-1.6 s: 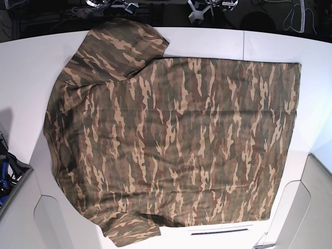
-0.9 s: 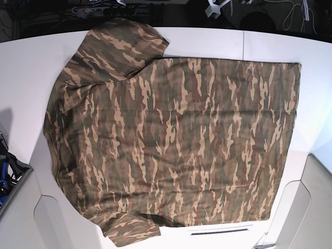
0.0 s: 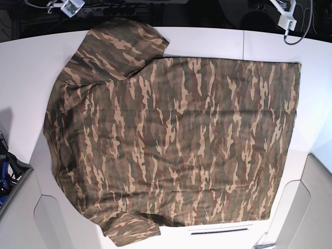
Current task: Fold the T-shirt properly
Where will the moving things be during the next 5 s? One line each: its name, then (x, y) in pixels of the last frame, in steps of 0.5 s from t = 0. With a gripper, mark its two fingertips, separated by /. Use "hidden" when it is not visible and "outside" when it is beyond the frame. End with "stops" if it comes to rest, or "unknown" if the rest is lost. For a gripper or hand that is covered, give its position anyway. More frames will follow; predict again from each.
camouflage T-shirt: (169, 136) (169, 136) (169, 136) (169, 136) (169, 136) (168, 135) (167, 141) (169, 162) (166, 169) stops
robot's left gripper: (253, 8)/(247, 6) (291, 36)/(276, 31) (316, 80)/(300, 73) (317, 95)/(304, 93) (305, 84)/(290, 81) (290, 71)/(286, 70) (306, 90)/(305, 90) (304, 120)/(303, 120) (287, 148)/(286, 147) (304, 150)/(294, 150) (319, 151)/(308, 153)
robot's right gripper: outside (82, 38)/(67, 45) (80, 46)/(67, 47) (105, 45)/(92, 46) (118, 43)/(106, 45) (113, 44)/(111, 44) (109, 60)/(109, 60) (97, 115)/(97, 115) (98, 152)/(97, 152) (104, 148)/(89, 146) (59, 137)/(45, 132)

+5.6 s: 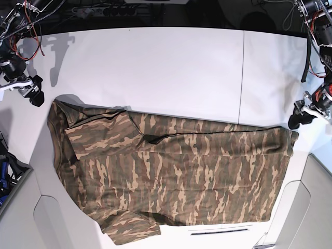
camouflage T-shirt: (166, 170) (166, 170) (166, 170) (165, 169) (164, 159) (160, 137) (155, 117) (155, 112) stops
robot's left gripper: (303, 126)/(290, 128) (299, 131)/(287, 136) (284, 144)/(271, 149) (270, 145)/(269, 146) (287, 141)/(287, 141) (279, 104)/(278, 104) (269, 71)/(268, 71) (279, 70)/(272, 68) (320, 94)/(311, 94) (310, 142)/(297, 140) (300, 138)/(289, 142)
robot's right gripper: (41, 102)/(32, 94) (59, 112)/(53, 103) (79, 125)/(73, 118) (81, 122)/(81, 121) (77, 114)/(76, 113) (61, 83)/(60, 83) (49, 66)/(48, 66) (42, 73)/(33, 70) (7, 117)/outside (26, 158)/(18, 153) (41, 151)/(33, 145)

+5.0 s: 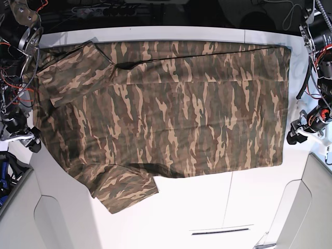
camouflage T-shirt: (155, 112) (155, 112) (156, 112) (155, 109) (150, 97) (147, 92) (147, 91) (147, 91) (147, 90) (150, 84) (152, 79)
robot's left gripper: (300, 138)/(289, 142) (281, 143)/(270, 147) (271, 143)/(271, 143) (280, 151)/(279, 151) (282, 124)/(282, 124) (274, 110)/(273, 110) (272, 100)/(271, 100) (272, 102)/(271, 102) (271, 104)/(270, 104) (283, 114)/(283, 113) (279, 93)/(278, 93)
robot's right gripper: (41, 151)/(33, 145) (62, 158)/(54, 151) (64, 154)/(64, 154) (53, 162)/(53, 162) (38, 129)/(37, 129) (36, 127)/(23, 122) (58, 167)/(44, 161) (99, 153)/(86, 152) (93, 145)/(92, 145) (58, 126)/(57, 126) (55, 90)/(55, 90)

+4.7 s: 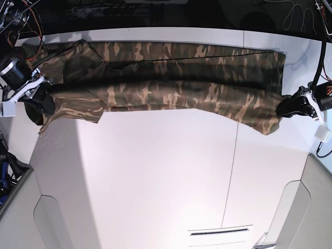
camouflage T-shirt: (151, 80) (152, 77) (152, 77) (151, 77) (151, 77) (149, 78) (144, 80) (140, 83) (135, 84) stops
robot's left gripper: (281, 110)/(281, 110) (282, 89)/(278, 86) (301, 94)/(293, 90) (301, 87)/(287, 84) (278, 79)/(265, 74) (267, 79)/(265, 78) (286, 104)/(284, 104) (249, 107)/(247, 105) (191, 94)/(181, 80) (163, 83)/(151, 63) (167, 80)/(155, 61)
robot's right gripper: (52, 112)/(52, 112) (59, 80)/(57, 80) (46, 91)/(35, 89) (44, 80)/(44, 80) (49, 77)/(49, 77) (50, 79)/(50, 79) (52, 88)/(49, 87) (52, 89)/(48, 88) (35, 85)/(27, 81) (36, 81)/(26, 76) (72, 77)/(63, 75)

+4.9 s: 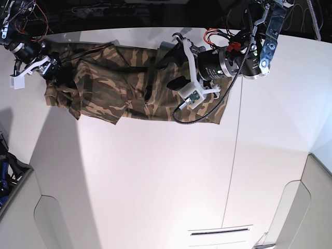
camouflage T-shirt: (133, 83) (135, 83) (127, 91) (145, 91) (157, 89) (156, 89) (156, 89) (157, 93) (161, 97) (164, 101) (166, 101)
robot's left gripper: (167, 80)/(155, 61) (174, 87)/(161, 69) (223, 102)/(207, 88) (220, 74)/(206, 65) (217, 73)/(203, 64) (238, 90)/(236, 88) (193, 72)/(191, 69) (178, 52)/(176, 49) (197, 85)/(194, 83) (201, 109)/(199, 107) (200, 118)/(197, 116)
robot's right gripper: (70, 77)/(60, 74) (66, 75)/(65, 75) (45, 104)/(43, 104) (112, 111)/(110, 111) (202, 76)/(184, 94) (181, 109)/(173, 115) (106, 153)/(106, 153) (129, 130)/(129, 130) (124, 118)/(124, 118) (129, 84)/(129, 84) (123, 99)/(123, 99)

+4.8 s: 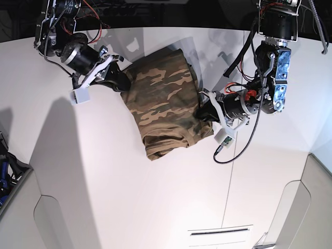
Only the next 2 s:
camouflage T-shirt: (167, 103) (166, 98) (165, 94) stops
robot's left gripper: (200, 115)/(198, 113) (190, 120)/(188, 118) (201, 130)/(199, 128) (247, 59)/(244, 57) outside
robot's right gripper: (128, 87)/(128, 87) (138, 85)/(138, 85) (140, 72)/(140, 72) (102, 49)/(102, 49) outside

